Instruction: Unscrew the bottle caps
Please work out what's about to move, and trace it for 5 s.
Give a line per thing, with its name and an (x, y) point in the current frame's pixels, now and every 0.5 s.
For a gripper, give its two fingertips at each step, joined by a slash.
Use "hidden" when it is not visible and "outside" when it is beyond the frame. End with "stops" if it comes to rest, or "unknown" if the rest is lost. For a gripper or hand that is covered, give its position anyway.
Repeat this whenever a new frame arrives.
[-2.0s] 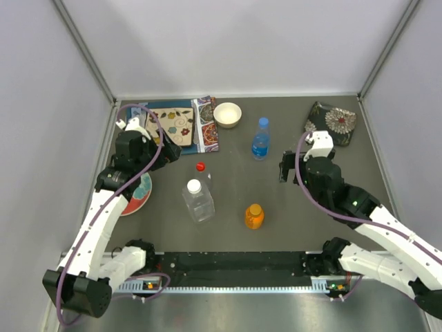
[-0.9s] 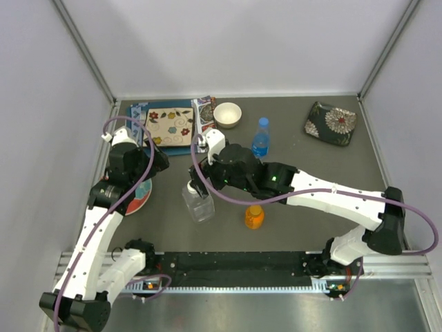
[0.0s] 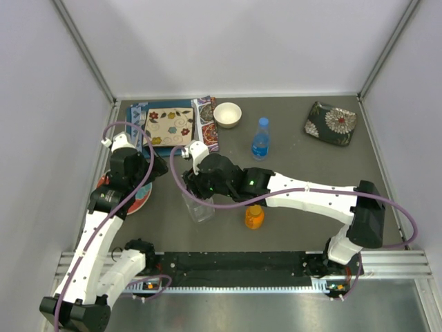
large clear plastic bottle: (198, 202) (207, 201) (231, 179) (235, 182) (238, 185) (239, 187) (238, 186) (238, 182) (237, 172) (235, 165) (235, 165)
white bottle cap: hidden hidden (242, 155) (249, 155) (256, 154) (259, 153) (257, 152) (257, 150) (255, 142) (253, 136) hidden
robot's left gripper: (144, 173)/(164, 162) (143, 173)/(164, 162) (159, 160)/(179, 151) (201, 143)/(214, 156) (217, 157)/(224, 184) (232, 170)/(238, 195) (238, 176)/(242, 199) (240, 180)/(244, 198) (237, 173)/(248, 192) (225, 158)/(243, 175) (224, 158)/(243, 175)
robot's right gripper: (188, 190)/(198, 181) (199, 187)/(207, 180) (236, 158)/(246, 152) (261, 156)/(269, 153) (260, 157)/(268, 155) (253, 155)/(261, 153) (251, 155)/(258, 153) (251, 159)/(263, 155) (260, 151)/(277, 145) (252, 139)/(270, 137) (248, 130)/(259, 130)

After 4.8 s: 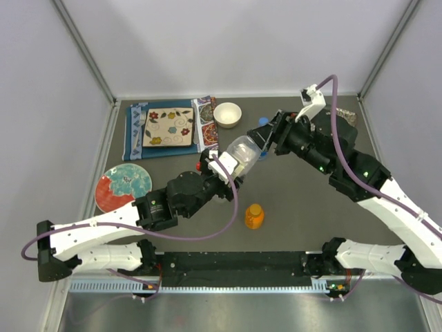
large clear plastic bottle: (235, 165) (235, 165) (233, 168) (237, 186) (238, 198) (237, 201) (241, 183) (241, 166) (238, 155) stops
white bottle cap: hidden hidden (252, 140) (257, 155) (268, 172) (269, 178) (269, 158) (265, 137) (256, 122) stops
robot's left gripper: (225, 159)/(243, 175) (224, 158)/(243, 174) (223, 162)/(240, 180) (236, 177)/(240, 198) (243, 189)/(237, 208) (242, 194)/(234, 213) (243, 175)/(242, 194) (235, 156)/(247, 176) (226, 151)/(245, 166) stops
robot's right gripper: (249, 131)/(263, 130) (248, 130)/(257, 130) (247, 136)/(255, 134) (251, 154)/(256, 146) (262, 175)/(264, 162) (263, 186)/(263, 171) (255, 168)/(268, 140) (263, 124)/(283, 118) (250, 121)/(270, 122) (248, 123)/(264, 125) (253, 122)/(258, 123)

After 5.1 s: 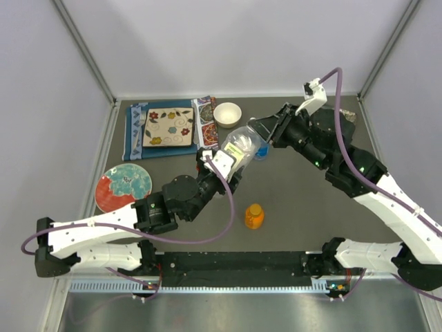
large clear plastic bottle: (236, 156) (242, 168) (245, 190) (245, 206) (242, 206) (232, 184) (218, 180) (219, 183) (220, 183) (227, 181) (239, 180)
white bottle cap: (253, 124) (261, 135) (269, 159) (276, 183) (282, 192) (311, 131) hidden hidden (300, 181) stops
robot's left gripper: (223, 152)/(243, 166) (231, 159)/(247, 177) (246, 181)/(248, 203) (249, 201)/(240, 222) (247, 196)/(239, 217) (230, 174)/(234, 196) (214, 171)/(222, 192) (214, 174)/(222, 194) (215, 174)/(223, 194) (221, 173)/(229, 192) (235, 171)/(242, 189)
robot's right gripper: (253, 123)/(257, 123) (256, 134)/(262, 130) (264, 161)/(267, 152) (270, 194)/(268, 181) (278, 199)/(275, 185) (306, 133)/(316, 132) (310, 172)/(317, 175) (301, 181)/(308, 183) (294, 176)/(307, 182) (301, 138)/(319, 147) (275, 141)/(288, 135)

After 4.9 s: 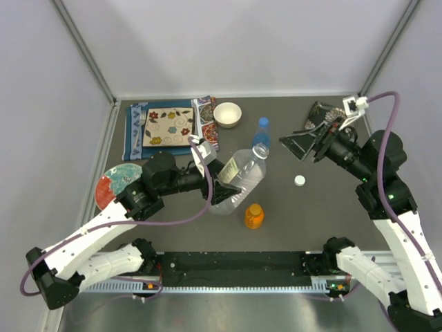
large clear plastic bottle: (238, 180) (244, 181) (245, 182) (262, 168) (303, 131) (311, 137) (319, 142) (322, 145) stops
robot's left gripper: (233, 172)/(241, 189) (241, 172)/(248, 190) (241, 173)/(248, 191) (233, 163)/(245, 187) (197, 160)/(212, 187) (193, 166)/(210, 191) (194, 170)/(210, 194) (197, 172)/(213, 195) (200, 174)/(214, 198) (201, 175)/(216, 198) (199, 171)/(216, 190)
robot's right gripper: (279, 137)/(293, 132) (258, 154)/(270, 145) (259, 151)/(264, 148) (270, 141)/(276, 138) (328, 105)/(340, 107) (336, 116)/(346, 120) (332, 117)/(341, 121) (329, 118)/(341, 123) (327, 122)/(342, 128) (326, 121)/(344, 129) (299, 91)/(318, 95)

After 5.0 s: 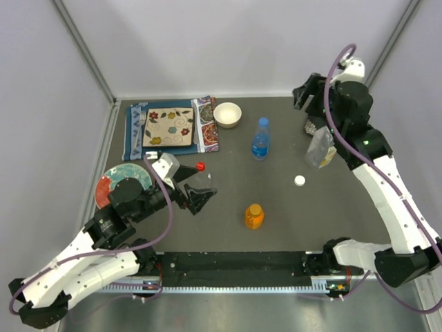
blue-labelled bottle with blue cap: (260, 140) (260, 140) (260, 141) (260, 142) (251, 136) (246, 150) (243, 167) (235, 173) (232, 169) (233, 163) (231, 161)
robot's left gripper: (199, 170)/(216, 189) (198, 169)/(217, 183) (195, 170)/(214, 184) (196, 172)/(215, 186) (185, 163)/(208, 173) (204, 138)/(220, 160) (227, 158)/(233, 182) (241, 165)/(244, 189) (239, 170)/(242, 185) (233, 160)/(243, 175) (228, 157)/(241, 169)
robot's right gripper: (295, 91)/(314, 95) (252, 118)/(275, 116) (252, 118)/(273, 116) (257, 128)/(268, 127) (257, 114)/(268, 113) (258, 137)/(264, 132) (257, 151)/(260, 145) (245, 155)/(248, 149) (243, 155)/(251, 144) (257, 129)/(270, 124) (250, 125)/(261, 124)

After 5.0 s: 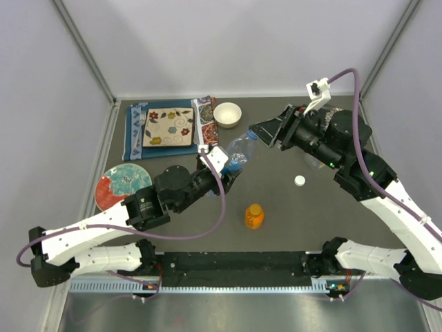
blue-labelled bottle with blue cap: (231, 161) (231, 161) (229, 166) (232, 191) (234, 210) (235, 208) (236, 191) (241, 179) (245, 167) (241, 163) (241, 163)
robot's left gripper: (228, 157)/(241, 169) (227, 156)/(240, 169) (228, 163)/(239, 176) (240, 187)/(241, 204) (243, 212)/(236, 227) (244, 209)/(239, 224) (242, 190)/(241, 205) (244, 176)/(249, 191) (239, 163)/(250, 175) (234, 158)/(247, 169) (232, 159)/(246, 169)
robot's right gripper: (250, 125)/(260, 124) (249, 128)/(255, 127) (249, 134)/(251, 133) (254, 163)/(254, 157) (263, 193)/(260, 185) (263, 195)/(259, 181) (258, 190)/(256, 159) (254, 139)/(267, 120) (253, 122)/(273, 119) (251, 127)/(269, 126) (252, 130)/(262, 129)

